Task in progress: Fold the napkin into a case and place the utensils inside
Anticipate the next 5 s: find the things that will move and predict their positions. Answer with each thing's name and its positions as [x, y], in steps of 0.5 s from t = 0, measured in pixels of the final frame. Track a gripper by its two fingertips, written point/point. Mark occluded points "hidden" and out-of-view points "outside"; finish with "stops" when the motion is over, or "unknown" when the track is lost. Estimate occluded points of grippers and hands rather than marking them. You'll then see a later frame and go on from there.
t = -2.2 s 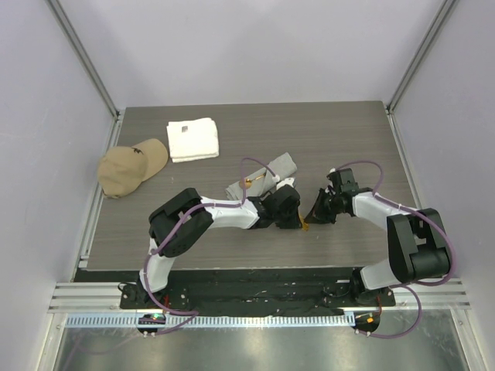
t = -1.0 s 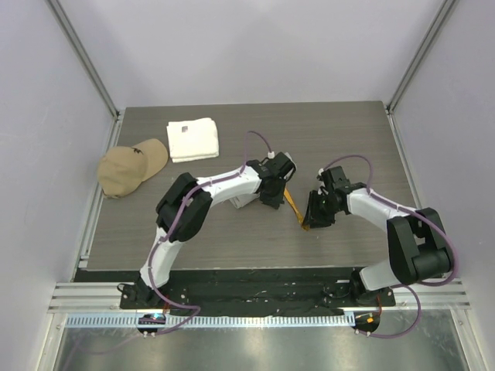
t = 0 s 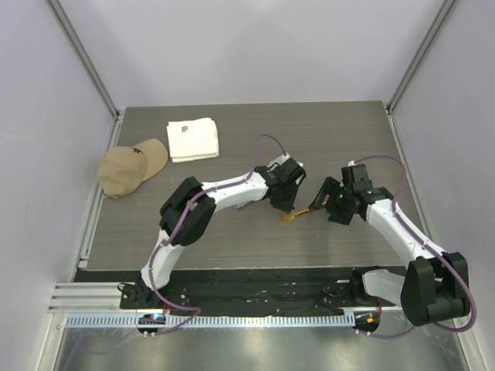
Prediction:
robot's left gripper: [289, 210]/[290, 210] [271, 214]/[279, 217] [286, 209]/[291, 213] [297, 210]/[300, 212] [295, 210]/[299, 213] [295, 207]/[305, 215] [293, 212]/[299, 219] [290, 211]/[296, 219] [289, 215]/[293, 221] stops
robot's right gripper: [310, 208]/[328, 218] [311, 205]/[332, 220] [316, 200]/[337, 216] [336, 204]/[336, 204] [335, 200]/[335, 200] [336, 202]/[336, 202] [337, 201]/[337, 201] [336, 199]/[336, 199] [336, 198]/[336, 198] [336, 198]/[336, 198] [328, 188]/[342, 197]

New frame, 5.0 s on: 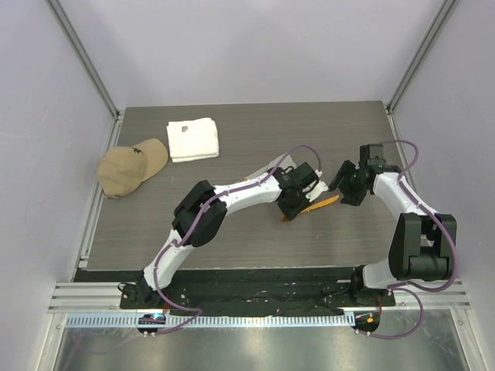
gold knife: [311, 208] [311, 211] [312, 212] [309, 208] [308, 207] [308, 207] [308, 207] [307, 208] [307, 206] [300, 195] [263, 200]
robot's left gripper: [290, 217]/[293, 220] [293, 221]/[295, 223] [295, 223]/[298, 225] [295, 223]/[298, 225] [293, 220]/[298, 225] [295, 221]/[298, 224] [295, 221]/[298, 223] [295, 220]/[298, 222] [285, 214]/[297, 219] [265, 176]/[277, 177] [238, 178]/[248, 178]
robot's right gripper: [327, 191]/[341, 200] [311, 205]/[320, 217] [306, 213]/[309, 219] [303, 213]/[304, 215] [303, 213]/[303, 213] [304, 214]/[304, 214] [301, 211]/[303, 214] [300, 213]/[300, 213] [304, 216]/[304, 216] [300, 198]/[300, 198] [257, 209]/[257, 209]

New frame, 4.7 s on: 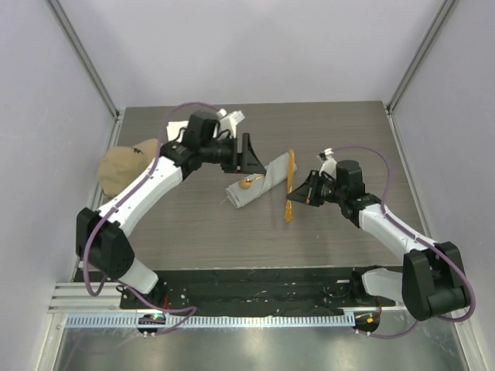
gold knife: [290, 185] [248, 208] [245, 235] [247, 239] [245, 233] [224, 199] [217, 177] [219, 170] [223, 171] [227, 170] [228, 170]
robot's left gripper: [254, 172]/[266, 171] [228, 171]/[239, 176] [227, 208]/[238, 211] [234, 223]/[237, 224] [235, 221]/[235, 221] [208, 192]/[208, 191] [197, 176]/[197, 176] [197, 176]/[197, 176] [189, 177]/[194, 166] [197, 193]/[199, 183] [200, 185]/[199, 175]
robot's right gripper: [288, 197]/[288, 197] [254, 221]/[254, 221] [254, 245]/[254, 245] [255, 248]/[255, 248] [255, 248]/[255, 246] [264, 197]/[277, 206] [229, 172]/[237, 185] [220, 160]/[220, 161] [231, 165]/[231, 166] [236, 160]/[236, 160] [238, 162]/[238, 163]

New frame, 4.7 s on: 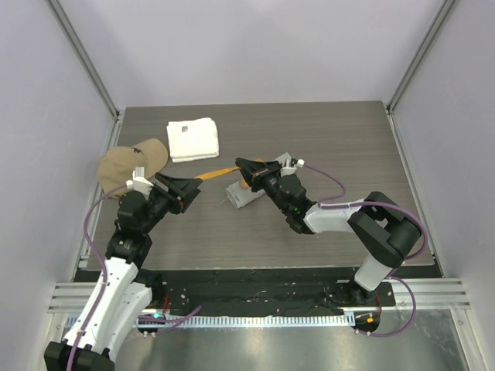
gold knife: [228, 170] [228, 171] [229, 171] [228, 173] [221, 180] [220, 187] [225, 189] [234, 190] [237, 189] [239, 188] [242, 186]
robot's left gripper: [198, 189]/[200, 179] [200, 184]/[199, 176] [198, 178]/[198, 175] [197, 177]/[197, 177] [194, 185]/[194, 185] [198, 190]/[198, 190] [206, 190]/[206, 190] [213, 193]/[213, 193] [215, 192]/[215, 192] [219, 192]/[219, 192] [222, 190]/[222, 190]
robot's right gripper: [237, 160]/[237, 161] [238, 162]/[238, 162] [237, 162]/[237, 163] [235, 161]/[235, 162] [267, 142]/[278, 155] [287, 159]/[287, 159] [287, 166]/[287, 166] [286, 166]/[286, 166] [285, 170]/[285, 170] [284, 162]/[284, 162] [282, 158]/[282, 158]

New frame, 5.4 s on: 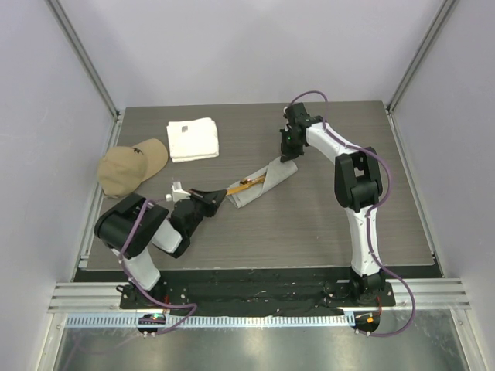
gold knife: [245, 185] [249, 186] [252, 184] [254, 186] [255, 189] [255, 190] [254, 190] [255, 190] stops
robot's left gripper: [225, 190]/[225, 190] [229, 192]/[229, 192] [233, 190]/[233, 190] [236, 192]/[236, 192] [233, 205]/[235, 200] [228, 219]/[232, 210] [218, 202]/[228, 196] [231, 217]/[237, 213] [230, 209]/[233, 206] [233, 206]/[234, 205] [236, 203]/[236, 203]
robot's right gripper: [282, 161]/[282, 161] [281, 161]/[281, 161] [280, 160]/[280, 160] [279, 160]/[279, 160] [279, 160]/[279, 160] [280, 162]/[280, 162] [281, 156]/[285, 157] [297, 149]/[303, 150] [296, 153]/[302, 155] [298, 154]/[302, 155] [300, 164]/[302, 165]

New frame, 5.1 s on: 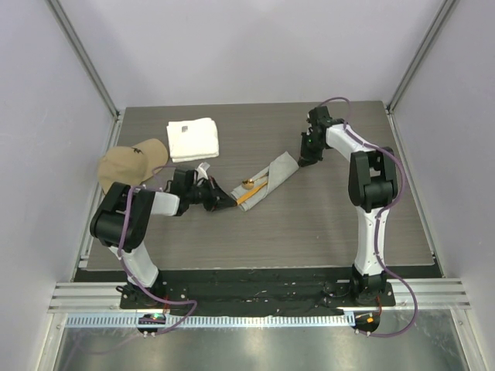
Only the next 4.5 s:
gold knife: [258, 188] [260, 187] [263, 185] [268, 183] [270, 182] stops
robot's left gripper: [236, 203]/[236, 203] [238, 201]/[238, 201] [243, 201]/[243, 201] [248, 199]/[248, 199] [255, 195]/[256, 195] [255, 198]/[256, 196] [249, 196]/[254, 191] [236, 187]/[244, 183] [224, 204]/[233, 202] [226, 213]/[240, 211]
robot's right gripper: [299, 165]/[301, 165] [299, 163]/[300, 163] [296, 159]/[296, 159] [294, 159]/[294, 159] [294, 159]/[294, 159] [294, 158]/[294, 158] [293, 158]/[293, 158] [294, 158]/[294, 158] [323, 154]/[337, 157] [281, 183]/[305, 186]

